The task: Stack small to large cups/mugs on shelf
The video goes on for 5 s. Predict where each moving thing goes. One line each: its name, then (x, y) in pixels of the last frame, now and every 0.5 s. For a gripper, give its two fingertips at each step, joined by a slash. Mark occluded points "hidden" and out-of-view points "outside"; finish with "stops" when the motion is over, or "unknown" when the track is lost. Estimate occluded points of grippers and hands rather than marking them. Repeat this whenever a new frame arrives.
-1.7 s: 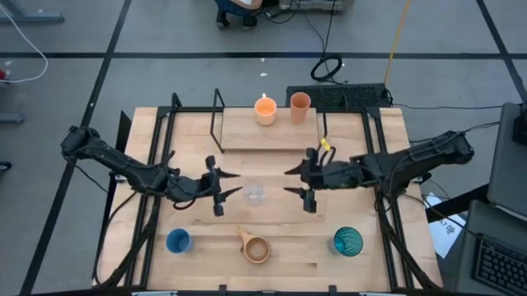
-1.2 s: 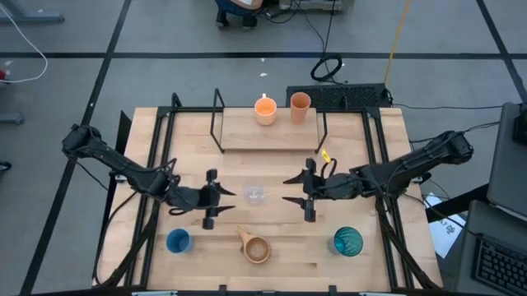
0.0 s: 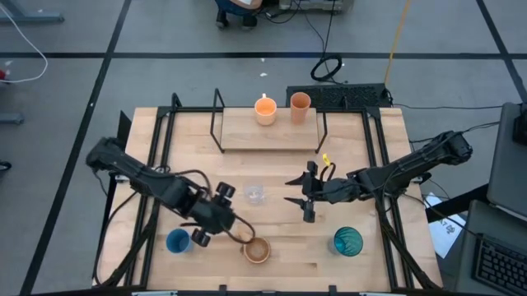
wooden cup with handle: (255, 247) (255, 247) (255, 247) (255, 247) (256, 246) (257, 244) (258, 242) (261, 238) (261, 238) (259, 233) (256, 220)
robot's left gripper: (232, 214)/(226, 224) (242, 219)/(236, 228) (244, 226)/(236, 237) (245, 226)/(238, 238) (246, 225)/(239, 236) (243, 229)/(241, 233) (243, 228)/(241, 233) (247, 227)/(244, 235) (247, 229)/(245, 234) (246, 226)/(244, 231) (241, 215)/(240, 221)

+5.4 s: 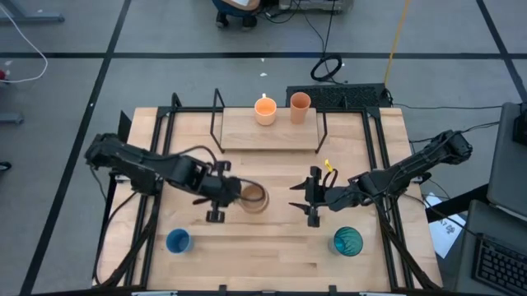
wooden cup with handle: (249, 197) (248, 160) (243, 135) (238, 109) (232, 89) (232, 85) (235, 92) (236, 101) (236, 109) (236, 112) (236, 114)
robot's left gripper: (234, 192)/(233, 198) (233, 160)/(234, 165) (226, 133)/(229, 137) (226, 115)/(229, 119) (219, 96)/(223, 100) (221, 94)/(225, 97) (225, 99)/(229, 101) (226, 107)/(231, 109) (228, 112)/(232, 114) (229, 117)/(233, 119) (228, 118)/(233, 120)

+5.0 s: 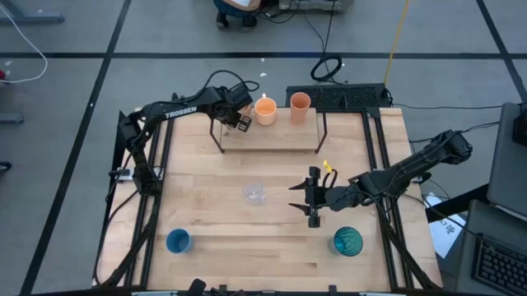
robot's left gripper: (228, 118)/(233, 120) (226, 117)/(232, 120) (226, 117)/(232, 121) (226, 116)/(231, 120) (225, 116)/(230, 119) (228, 107)/(233, 111) (231, 101)/(235, 107) (227, 129)/(230, 137) (229, 152)/(231, 160) (228, 165)/(230, 172) (230, 166)/(232, 174)
robot's right gripper: (288, 203)/(289, 190) (288, 203)/(289, 190) (288, 203)/(289, 190) (288, 203)/(289, 190) (288, 203)/(289, 190) (288, 203)/(289, 190) (288, 203)/(289, 190) (288, 201)/(290, 188) (295, 195)/(297, 182) (299, 184)/(301, 171) (310, 197)/(313, 185)

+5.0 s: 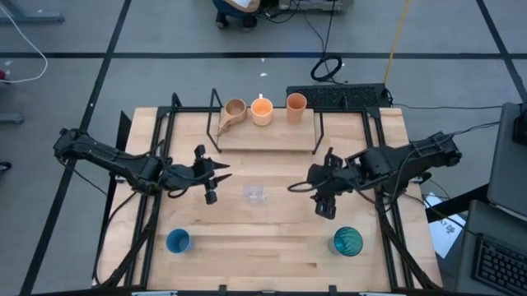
teal textured tumbler: (346, 242) (346, 242) (346, 242) (346, 242) (346, 242) (346, 242) (346, 242) (343, 240) (332, 231) (323, 210) (315, 182)
robot's right gripper: (310, 197)/(313, 185) (328, 220)/(331, 208) (343, 236)/(349, 224) (351, 235)/(353, 221) (348, 231)/(348, 218) (343, 231)/(342, 218) (343, 228)/(343, 225) (341, 226)/(341, 226) (333, 219)/(333, 219) (329, 196)/(329, 196) (321, 170)/(321, 170)

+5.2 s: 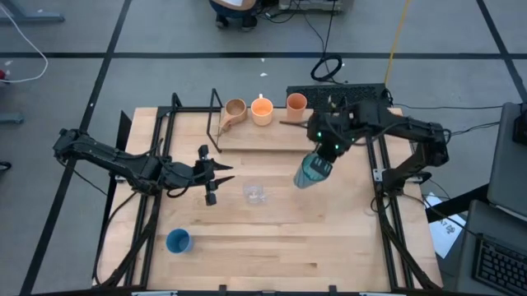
teal textured tumbler: (312, 171) (299, 144) (296, 123) (299, 120) (301, 123) (302, 127) stops
robot's right gripper: (320, 159)/(320, 159) (308, 133)/(308, 133) (306, 113)/(306, 113) (308, 110)/(308, 110) (313, 113)/(313, 113) (310, 116)/(310, 116) (310, 118)/(310, 118) (305, 118)/(309, 115) (305, 117)/(310, 113) (308, 109)/(315, 104) (309, 121)/(315, 114)

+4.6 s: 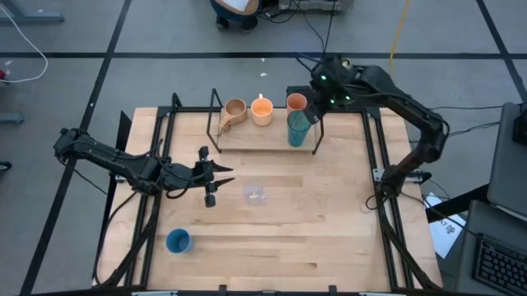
robot's left gripper: (234, 170)/(235, 178) (234, 170)/(235, 178) (233, 170)/(235, 178) (231, 172)/(231, 180) (222, 182)/(222, 189) (201, 189)/(201, 197) (180, 187)/(179, 195) (175, 215)/(173, 223) (173, 239)/(172, 248) (177, 244)/(176, 253) (179, 249)/(179, 258)
robot's right gripper: (309, 110)/(316, 105) (308, 127)/(313, 119) (290, 174)/(293, 164) (275, 208)/(277, 198) (281, 206)/(283, 196) stops

